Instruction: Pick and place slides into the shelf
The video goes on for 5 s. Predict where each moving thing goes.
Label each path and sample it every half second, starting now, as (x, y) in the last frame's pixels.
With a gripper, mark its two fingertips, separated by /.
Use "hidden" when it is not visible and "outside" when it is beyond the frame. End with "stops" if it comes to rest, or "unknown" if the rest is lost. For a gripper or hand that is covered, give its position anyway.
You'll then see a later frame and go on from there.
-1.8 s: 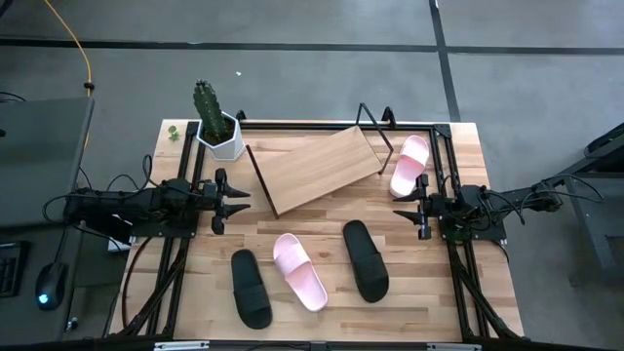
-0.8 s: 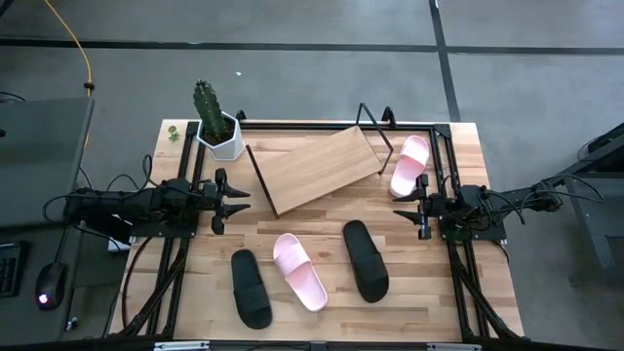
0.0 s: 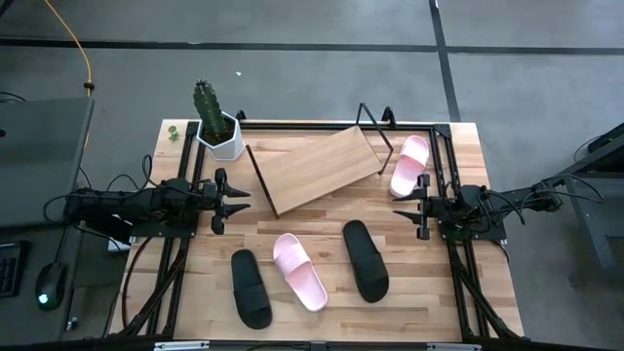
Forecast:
robot's left gripper: (250, 197)/(250, 205) (250, 197)/(250, 204) (250, 199)/(249, 206) (250, 193)/(249, 201) (245, 185)/(244, 193) (240, 177)/(239, 185) (238, 173)/(237, 181) (237, 171)/(237, 180) (240, 178)/(239, 185) (241, 183)/(239, 191) (242, 185)/(240, 192)
robot's right gripper: (392, 211)/(392, 201) (393, 213)/(392, 204) (393, 212)/(392, 203) (394, 211)/(393, 202) (409, 200)/(408, 190) (403, 196)/(401, 184) (385, 202)/(383, 190) (386, 214)/(386, 201) (377, 252)/(378, 240) (371, 278)/(372, 268) (371, 301)/(371, 291)

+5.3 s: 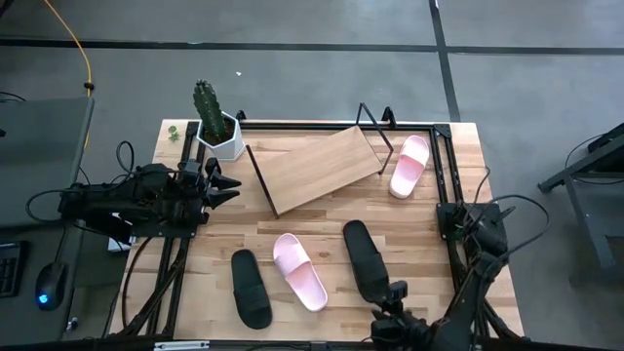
black slide sandal: (366, 260) (366, 260) (366, 260) (365, 260) (364, 261) (362, 260) (362, 258) (362, 258) (359, 261) (353, 264) (349, 255)
robot's right gripper: (374, 309)/(374, 299) (376, 314)/(375, 304) (370, 313)/(369, 299) (375, 292)/(375, 281) (373, 285)/(374, 274) (366, 274)/(367, 266) (367, 272)/(367, 268) (367, 270)/(367, 270) (363, 268)/(363, 268) (360, 265)/(360, 265) (359, 256)/(359, 256)

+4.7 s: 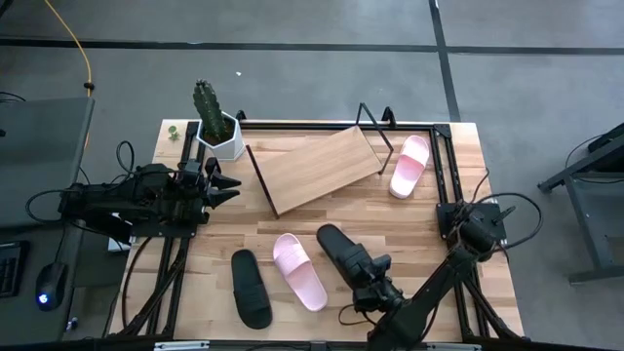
black slide sandal: (351, 260) (348, 249) (346, 234) (346, 215) (350, 193) (357, 173) (362, 158) (367, 143) (358, 132) (348, 124) (334, 122)
robot's right gripper: (359, 261)/(359, 261) (359, 251)/(359, 251) (359, 235)/(359, 235) (361, 216)/(361, 216) (368, 196)/(368, 196) (375, 174)/(375, 174) (379, 159)/(379, 159) (386, 143)/(386, 143) (374, 130)/(374, 130) (363, 117)/(363, 117) (350, 117)/(350, 117)

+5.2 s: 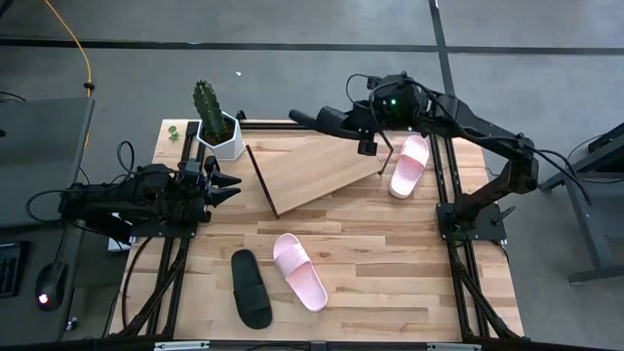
black slide sandal: (329, 123) (329, 119) (341, 133) (350, 141) (354, 145) (356, 149) (356, 151) (358, 151) stops
robot's right gripper: (345, 116)/(345, 116) (344, 116)/(344, 116) (357, 133)/(357, 133) (363, 141)/(363, 141) (363, 148)/(363, 148) (364, 149)/(364, 149) (364, 148)/(364, 148) (364, 145)/(364, 145) (368, 149)/(368, 149) (368, 159)/(368, 158) (367, 161)/(367, 160)

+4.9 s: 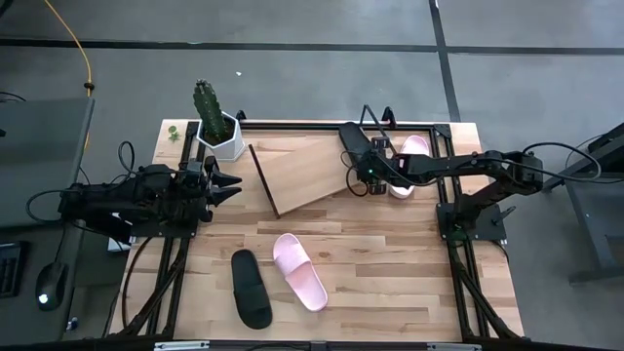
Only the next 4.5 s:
robot's left gripper: (242, 181)/(242, 188) (242, 181)/(242, 188) (242, 181)/(242, 188) (242, 181)/(242, 188) (242, 181)/(242, 188) (243, 183)/(242, 190) (241, 199)/(238, 207) (240, 212)/(236, 219) (242, 228)/(238, 233) (241, 243)/(237, 248)
robot's right gripper: (367, 161)/(367, 160) (369, 163)/(369, 161) (370, 165)/(370, 159) (370, 171)/(370, 165) (369, 177)/(369, 171) (343, 200)/(344, 193) (333, 241)/(333, 233) (333, 255)/(332, 247) stops

